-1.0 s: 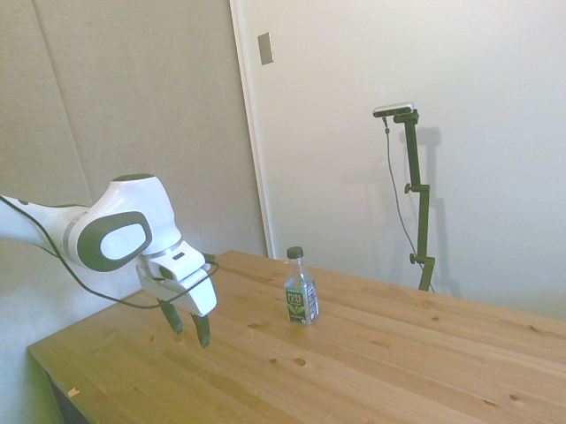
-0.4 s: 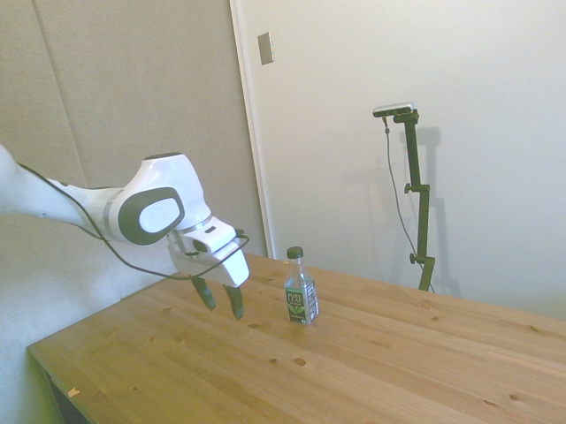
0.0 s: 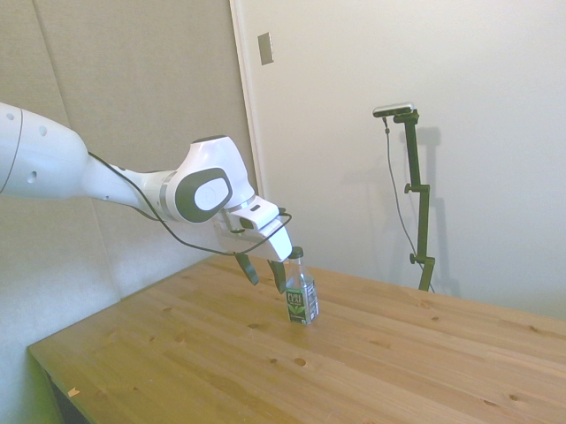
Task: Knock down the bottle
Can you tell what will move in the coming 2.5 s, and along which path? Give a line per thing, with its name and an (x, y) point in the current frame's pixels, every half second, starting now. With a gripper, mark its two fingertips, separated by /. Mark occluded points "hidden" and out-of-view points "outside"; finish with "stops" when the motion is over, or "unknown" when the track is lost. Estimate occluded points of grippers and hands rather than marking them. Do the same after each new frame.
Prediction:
clear bottle with green label: (301, 291) (301, 291) (301, 291) (303, 288) (311, 282) (323, 280)
gripper: (281, 287)/(257, 280) (292, 281)/(272, 276) (293, 272)/(282, 269) (292, 265)/(291, 265) (304, 250)/(304, 250) (315, 252)/(315, 252)

